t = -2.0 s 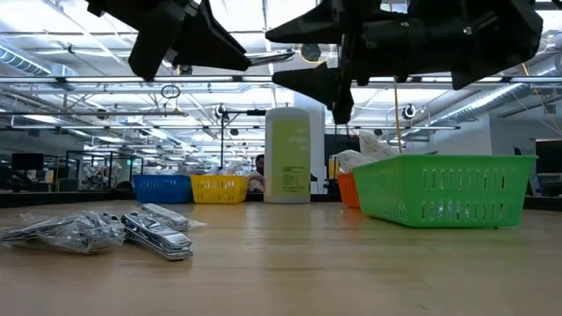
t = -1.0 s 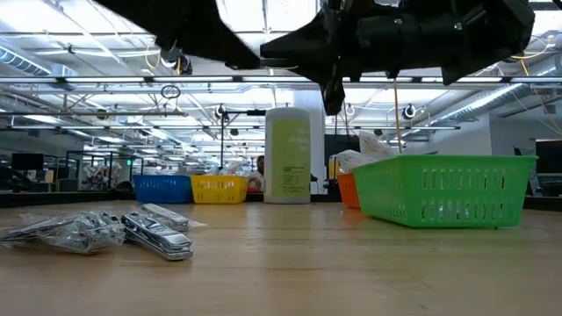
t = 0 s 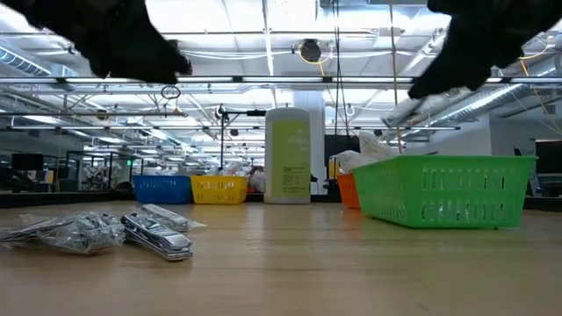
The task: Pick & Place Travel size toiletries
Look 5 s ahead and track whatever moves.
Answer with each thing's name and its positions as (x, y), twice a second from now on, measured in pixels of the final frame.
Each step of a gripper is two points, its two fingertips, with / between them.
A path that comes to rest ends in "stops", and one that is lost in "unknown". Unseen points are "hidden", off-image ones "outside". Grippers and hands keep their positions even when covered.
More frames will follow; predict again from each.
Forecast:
plastic-wrapped nail clipper: (167, 218) (167, 218) (167, 218) (177, 217) (218, 215) (218, 215) (220, 215) (234, 216) (245, 214) stops
robot's left gripper: (183, 78)/(192, 65) (184, 114)/(193, 97) (176, 128)/(169, 115) (191, 191)/(170, 199) (183, 231)/(164, 236) (202, 213)/(201, 195) (218, 190)/(229, 177) (213, 234)/(225, 233) (200, 236)/(199, 249) (212, 235)/(209, 249) (209, 245)/(208, 248)
robot's right gripper: (404, 83)/(404, 83) (414, 109)/(414, 112) (407, 97)/(408, 107) (405, 93)/(405, 103) stops

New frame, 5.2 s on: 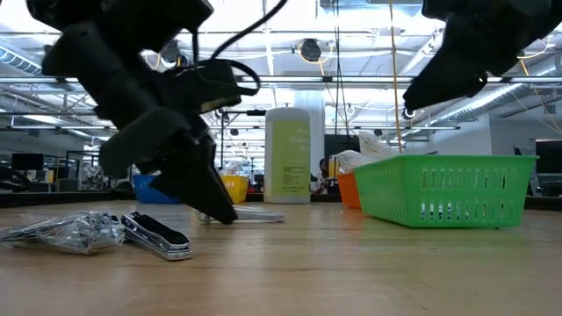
plastic-wrapped nail clipper: (241, 214) (267, 151) (293, 88) (305, 58) (304, 57) (301, 61) (300, 63) (297, 61) (297, 49) (297, 43) hidden
robot's left gripper: (212, 235)/(210, 237) (272, 97)/(272, 100) (295, 67)/(295, 69) (298, 65)/(298, 68) (297, 64)/(297, 67) (292, 70)/(292, 72) (291, 69)/(291, 72) (289, 64)/(289, 66) (287, 49)/(287, 52) (286, 50)/(287, 53) (300, 17)/(301, 17)
robot's right gripper: (401, 87)/(401, 99) (361, 52)/(363, 75) (332, 31)/(329, 61) (292, 23)/(291, 54) (291, 14)/(290, 46) (288, 9)/(287, 40) (289, 28)/(288, 44) (289, 28)/(288, 46) (291, 39)/(291, 57) (290, 22)/(289, 40) outside/(294, 9)

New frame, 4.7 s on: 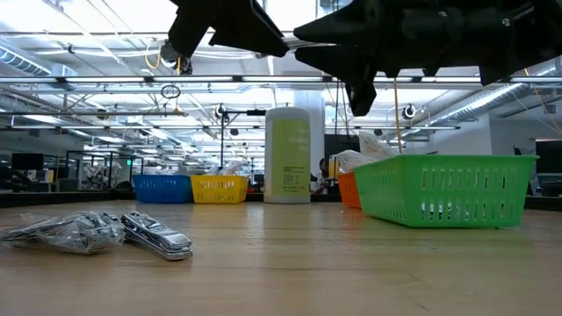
plastic-wrapped nail clipper: (297, 44) hidden hidden hidden hidden hidden hidden hidden hidden (425, 154) hidden
robot's left gripper: (286, 48)/(286, 50) outside outside outside outside outside outside outside outside (208, 42)/(221, 43) (213, 79)/(219, 75)
robot's right gripper: (290, 20)/(289, 38) outside outside outside outside outside outside outside outside (413, 93)/(407, 100) (395, 95)/(388, 124)

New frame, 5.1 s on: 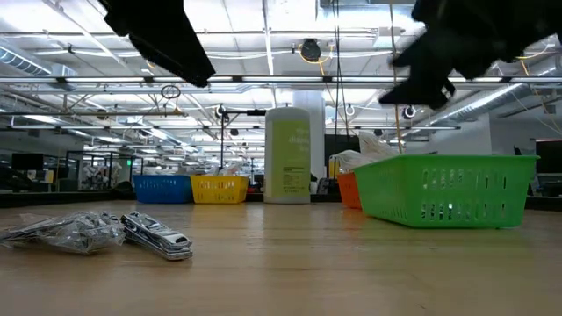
silver nail clipper: (91, 227) (91, 227) (129, 190) (167, 152) (205, 114) (237, 85) (270, 56) (281, 47) (282, 52) (355, 74) (412, 107)
plastic-wrapped nail clipper: (60, 233) (60, 233) (89, 231) (118, 229) (148, 227) stops
silver nail clipper: (156, 236) (156, 236) (186, 234) (215, 233) (244, 231) stops
robot's left gripper: (211, 86)/(215, 78) (131, 196)/(90, 204) (124, 252)/(75, 277) (127, 252)/(116, 259) (212, 128)/(212, 128) (291, 36)/(292, 35) (295, 38)/(295, 38) (294, 41)/(294, 40) (292, 44)/(294, 36) (266, 58)/(262, 27) (212, 122)/(209, 105)
robot's right gripper: (386, 60)/(377, 98) outside/(364, 45) outside/(365, 47) outside/(365, 47) outside/(342, 34) outside/(317, 37) outside/(291, 33) (295, 10)/(292, 27) (294, 17)/(294, 22) (357, 31)/(355, 36) (429, 105)/(424, 114)

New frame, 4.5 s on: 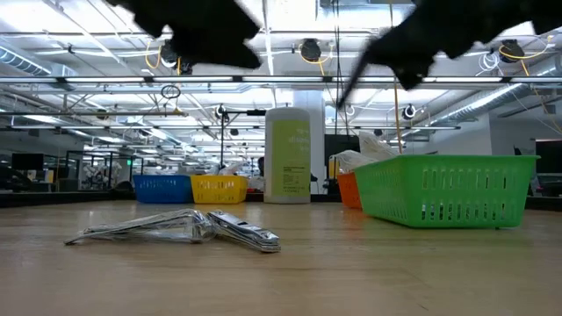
silver nail clipper: (355, 74) (412, 107) (470, 141) (505, 162) stops
plastic-wrapped nail clipper: (148, 227) (148, 227) (148, 227) (148, 227) (148, 227) (131, 211) (209, 121) (253, 75) (258, 71) (264, 67) (270, 51)
robot's left gripper: (266, 58)/(262, 27) (212, 122)/(209, 105) (213, 122)/(209, 105) (184, 183)/(154, 182) (160, 268)/(124, 291) (154, 255)/(148, 258) (259, 79)/(258, 82) (274, 77)/(273, 81) (290, 56)/(291, 59) (289, 57)/(289, 61) (288, 43)/(290, 43)
robot's right gripper: (357, 31)/(355, 36) (429, 105)/(424, 114) (413, 106)/(405, 124) (396, 85)/(387, 109) (394, 81)/(385, 105) (393, 78)/(384, 104) (326, 23)/(324, 63) (285, 35)/(288, 78) (274, 30)/(278, 71) (276, 41)/(276, 52) (280, 36)/(280, 43)

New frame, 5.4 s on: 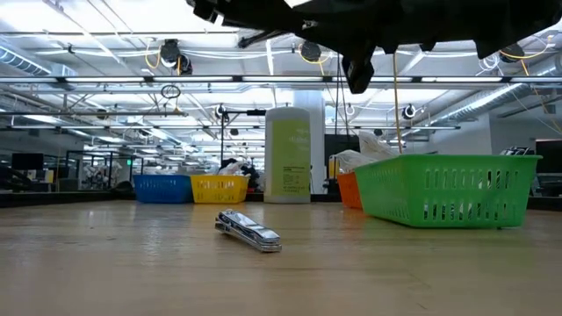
plastic-wrapped nail clipper: (277, 32) (314, 76) (415, 120) (496, 155) stops
silver nail clipper: (249, 231) (249, 231) (249, 231) (249, 231) (249, 231) (253, 230) (257, 228) (263, 225) (277, 185) (299, 109) (323, 67)
robot's left gripper: (290, 31)/(294, 29) (289, 25)/(299, 3) (239, 105)/(249, 101) (248, 127)/(257, 120) (247, 168)/(219, 174) (266, 236)/(233, 253) (228, 259)/(204, 271) (214, 265)/(193, 276) (238, 248)/(236, 251) (299, 94)/(298, 98) (314, 69)/(314, 72)
robot's right gripper: (291, 25)/(291, 32) (318, 50)/(317, 56) (464, 102)/(461, 107) (451, 57)/(435, 91) (457, 37)/(435, 80) (461, 53)/(439, 94) (461, 55)/(439, 94) (461, 55)/(440, 94) (435, 45)/(418, 81) (387, 48)/(378, 82) (334, 36)/(329, 72)

